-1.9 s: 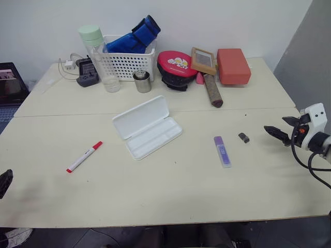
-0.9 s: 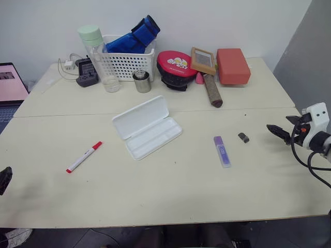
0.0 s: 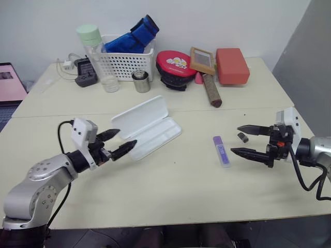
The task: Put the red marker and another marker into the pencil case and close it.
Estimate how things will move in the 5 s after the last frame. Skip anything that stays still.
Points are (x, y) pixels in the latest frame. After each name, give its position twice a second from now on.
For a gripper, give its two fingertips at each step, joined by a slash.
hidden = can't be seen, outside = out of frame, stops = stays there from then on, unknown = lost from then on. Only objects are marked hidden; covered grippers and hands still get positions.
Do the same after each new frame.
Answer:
white plastic pencil case: (147, 128) (147, 128) (147, 128) (153, 127) (159, 132) (165, 153) (167, 160) (168, 163) (167, 166) stops
left gripper: (121, 130)/(138, 140) (155, 133)/(168, 145) (162, 139)/(173, 151) (166, 147)/(169, 150) (170, 151)/(172, 154) (172, 174)/(174, 178) (172, 182)/(174, 186) (173, 186)/(175, 191) (175, 184)/(178, 197) (174, 169)/(179, 193) (119, 144)/(132, 162)
right gripper: (237, 129)/(231, 149) (233, 126)/(224, 148) (234, 126)/(224, 148) (236, 125)/(226, 147) (240, 125)/(230, 147) (244, 137)/(237, 164) (242, 144)/(239, 173) (241, 147)/(239, 177) (241, 144)/(239, 174) (239, 143)/(238, 174) (231, 132)/(229, 162)

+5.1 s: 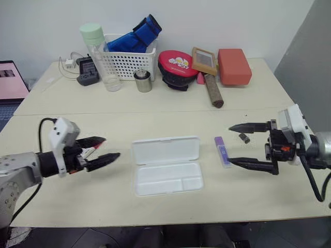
red and white marker: (84, 157) (84, 157) (83, 158) (90, 165) (89, 164) (95, 152) (141, 140) (155, 155) (166, 170) stops
left gripper: (106, 139)/(121, 154) (83, 145)/(99, 155) (87, 151)/(99, 159) (90, 159)/(97, 164) (90, 160)/(96, 163) (96, 148)/(101, 151) (144, 134)/(147, 141) (158, 151)/(160, 158) (170, 165)/(171, 173) (182, 153)/(186, 174) (188, 117)/(197, 140)
right gripper: (229, 129)/(227, 160) (222, 126)/(219, 156) (224, 126)/(220, 155) (225, 126)/(223, 157) (225, 134)/(228, 168) (226, 134)/(228, 168) (234, 130)/(232, 162) (238, 131)/(233, 163) (241, 132)/(234, 165) (241, 134)/(235, 166) (242, 126)/(233, 154)

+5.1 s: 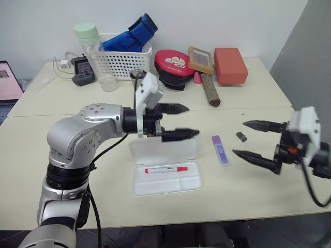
purple pencil lead case: (222, 152) (219, 150) (219, 150) (223, 149) (238, 139) (193, 170) (168, 174) (154, 183) (158, 182) (158, 184) (159, 185)
left gripper: (189, 109)/(200, 132) (179, 109)/(187, 133) (176, 117)/(180, 145) (173, 121)/(177, 149) (153, 128)/(157, 156) (138, 143)/(138, 175) (138, 144)/(138, 177) (139, 149)/(140, 181) (138, 148)/(139, 181) (147, 142)/(149, 174) (161, 131)/(165, 161)
right gripper: (243, 123)/(232, 150) (237, 132)/(222, 145) (228, 148)/(215, 155) (227, 147)/(220, 152) (242, 137)/(235, 145) (195, 165)/(194, 177) (170, 169)/(169, 181) (158, 177)/(157, 189) (165, 173)/(164, 186) (193, 164)/(191, 184) (226, 146)/(218, 165)

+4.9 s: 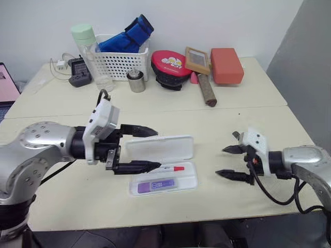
small dark gray eraser: (238, 136) (238, 136) (238, 136) (232, 141) (219, 154) (206, 165) (192, 176) (187, 182) (188, 179) stops
left gripper: (158, 134)/(161, 164) (173, 120)/(178, 148) (173, 116)/(179, 144) (166, 129)/(170, 159) (154, 153)/(154, 185) (154, 159)/(153, 193) (154, 165)/(151, 201) (154, 167)/(151, 204) (154, 167)/(151, 204) (145, 143)/(148, 175) (125, 135)/(132, 161)
right gripper: (222, 150)/(215, 172) (243, 130)/(231, 136) (239, 132)/(230, 139) (232, 139)/(228, 143) (218, 152)/(217, 156) (204, 162)/(202, 167) (189, 173)/(188, 178) (183, 175)/(184, 187) (184, 166)/(187, 193) (190, 146)/(193, 175) (192, 119)/(189, 132)

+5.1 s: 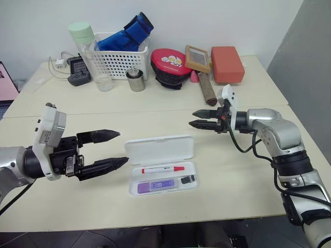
purple pencil lead case: (159, 185) (159, 185) (159, 185) (159, 185) (159, 185) (157, 186) (156, 186) (154, 186) stops
left gripper: (121, 134)/(129, 159) (117, 136)/(127, 162) (119, 135)/(129, 161) (115, 136)/(125, 160) (97, 135)/(109, 156) (110, 143)/(119, 167) (123, 151)/(129, 178) (133, 156)/(137, 185) (121, 148)/(127, 175) (107, 141)/(116, 164) (105, 134)/(115, 157)
right gripper: (192, 114)/(189, 123) (184, 122)/(184, 123) (185, 122)/(184, 124) (185, 122)/(185, 124) (189, 128)/(188, 130) (184, 146)/(183, 149) (179, 165)/(178, 167) (180, 173)/(180, 175) (189, 144)/(189, 146) (185, 125)/(185, 127) (184, 137)/(184, 140)

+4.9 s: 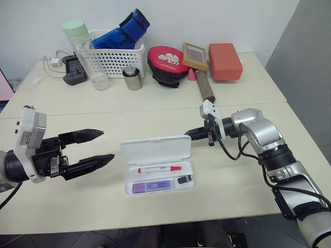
white plastic pencil case: (158, 166) (160, 174) (160, 174) (159, 183) (158, 185) (158, 187) (158, 187) (157, 187) stops
red and white marker: (159, 169) (161, 174) (161, 175) (161, 176) hidden hidden hidden hidden hidden hidden hidden
small dark gray eraser: (185, 179) (184, 190) (184, 191) (184, 194) hidden hidden hidden hidden hidden hidden hidden
left gripper: (104, 133)/(115, 155) (108, 140)/(116, 164) (111, 139)/(119, 163) (114, 140)/(123, 165) (117, 141)/(125, 167) (120, 142)/(128, 167) (121, 141)/(129, 167) stops
right gripper: (184, 134)/(184, 137) (184, 149)/(185, 151) (177, 145)/(177, 147) (179, 165)/(179, 167) (179, 173)/(180, 175) (179, 177)/(180, 179) (179, 177)/(180, 179) (179, 180)/(180, 182) (179, 182)/(180, 184) (179, 187)/(180, 189) (177, 190)/(178, 192)

